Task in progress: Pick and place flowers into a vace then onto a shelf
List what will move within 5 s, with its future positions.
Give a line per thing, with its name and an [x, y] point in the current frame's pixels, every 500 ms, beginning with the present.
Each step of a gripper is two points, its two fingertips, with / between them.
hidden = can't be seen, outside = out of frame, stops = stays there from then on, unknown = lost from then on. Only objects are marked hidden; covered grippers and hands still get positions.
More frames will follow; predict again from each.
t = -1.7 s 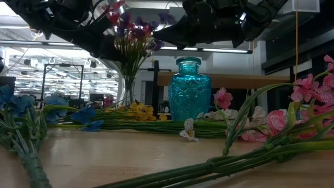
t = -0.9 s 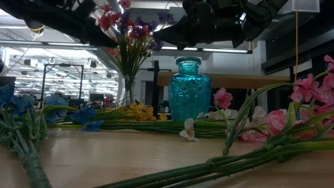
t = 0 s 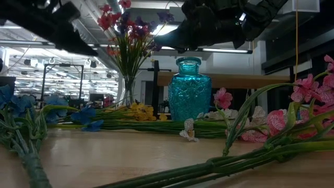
robot's left gripper: [97, 56]/[98, 55] [102, 61]/[104, 60] [103, 73]/[105, 73] [105, 73]/[107, 72] [115, 77]/[117, 77] [116, 85]/[120, 85] [118, 81]/[120, 81] [116, 81]/[121, 81] [118, 80]/[122, 80] [119, 83]/[125, 83] [123, 83]/[128, 83]
robot's right gripper: [154, 42]/[154, 42] [155, 44]/[155, 44] [155, 44]/[155, 44] [161, 47]/[161, 47] [172, 41]/[172, 41] stops

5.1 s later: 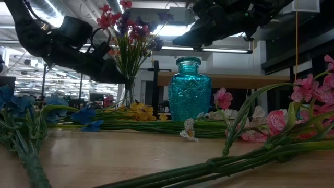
clear glass vase: [128, 95] [128, 95] [127, 96] [127, 97] [127, 96] [127, 96] [124, 88] [127, 58] [148, 42] [169, 51] [174, 56]
red and purple flowers: [131, 42] [131, 42] [131, 43] [130, 44] [130, 44] [131, 44] [128, 33] [129, 10] [148, 3] [172, 6] [177, 9]
robot's left gripper: [124, 82]/[129, 82] [126, 82]/[131, 81] [124, 83]/[130, 84] [127, 86]/[133, 87] [128, 84]/[134, 85] [130, 84]/[134, 84] [126, 75]/[131, 74] [129, 41]/[132, 38] [146, 23]/[149, 19] [174, 33]/[177, 30] [174, 44]/[178, 41]
robot's right gripper: [173, 43]/[173, 43] [173, 43]/[172, 43] [173, 42]/[172, 43] [173, 42]/[172, 43] [173, 42]/[172, 43] [172, 42]/[172, 43] [173, 42]/[172, 43] [180, 36]/[180, 36] [205, 39]/[205, 39] [210, 51]/[210, 51] [212, 57]/[212, 57]

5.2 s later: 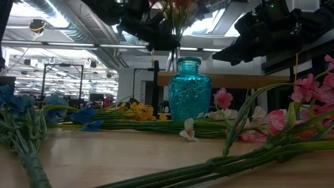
robot's left gripper: [175, 48]/[179, 45] [176, 49]/[179, 46] [176, 52]/[180, 49] [176, 53]/[179, 51] [173, 48]/[176, 46] [162, 52]/[165, 51] [134, 44]/[136, 42] [115, 59]/[115, 57] [104, 68]/[103, 67] [91, 59]/[90, 58] [84, 76]/[85, 74]

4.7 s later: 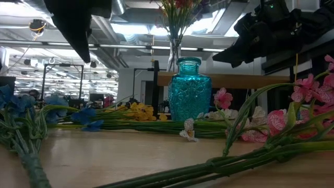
yellow flower bunch: [123, 114] [123, 114] [123, 114] [123, 114] [121, 113] [119, 107] [116, 100] [121, 80] [127, 56] [132, 24] [151, 7]
white flower bunch: [196, 126] [196, 126] [196, 126] [196, 126] [196, 126] [193, 126] [189, 126] stops
robot's left gripper: [88, 62]/[87, 61] [84, 85]/[84, 86] [92, 103]/[91, 105] [93, 107]/[93, 110] [83, 117]/[84, 119] [81, 128]/[83, 130] [86, 110]/[86, 110] [89, 95]/[90, 95] [114, 77]/[114, 77] [135, 22]/[135, 21] outside
robot's right gripper: [213, 59]/[213, 59] [214, 61]/[214, 62] [216, 65]/[215, 65] [217, 62]/[217, 62] [218, 63]/[218, 63] [218, 64]/[218, 64] [218, 67]/[218, 67] [214, 68]/[214, 68] [214, 67]/[214, 68] [213, 64]/[213, 64] [213, 60]/[213, 60]

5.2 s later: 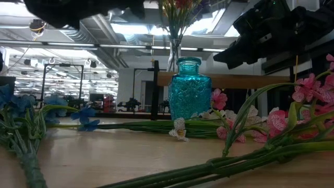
yellow flower bunch: [162, 4] [168, 6] [176, 9] [175, 10] [174, 15] [173, 21] [170, 23] [168, 24] [168, 23] stops
robot's left gripper: outside outside outside [181, 13]/[181, 11] [182, 29]/[181, 26] [176, 46]/[174, 40] [144, 52]/[141, 47] [123, 67]/[118, 63] [120, 69]/[113, 64] [120, 67]/[115, 61] [95, 74]/[85, 70]

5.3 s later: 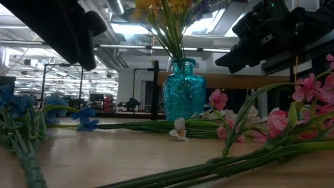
yellow flower bunch: [168, 21] [166, 23] [166, 23] [166, 23] [166, 23] [166, 23] [166, 23] [166, 23] [166, 23] [172, 26] [175, 27]
blue flower bunch: [33, 124] [33, 124] [23, 130] [16, 130] [26, 113] [52, 82] [68, 67] [78, 41] [86, 26] [99, 13] [100, 11]
robot's left gripper: [90, 68]/[77, 62] [73, 70]/[48, 64] [47, 119]/[8, 121] [9, 145]/outside [17, 112]/[16, 112] [76, 80]/[75, 80] [82, 69]/[81, 69] [90, 29]/[89, 29] [85, 14]/[84, 15] [98, 3]/[97, 4] [99, 3]/[98, 5]
robot's right gripper: [215, 63]/[215, 63] [216, 64]/[216, 64] [216, 65]/[216, 65] [216, 65]/[216, 65] [216, 64]/[216, 64] [210, 40]/[210, 41] [218, 18]/[218, 18] outside outside outside outside/[106, 17]

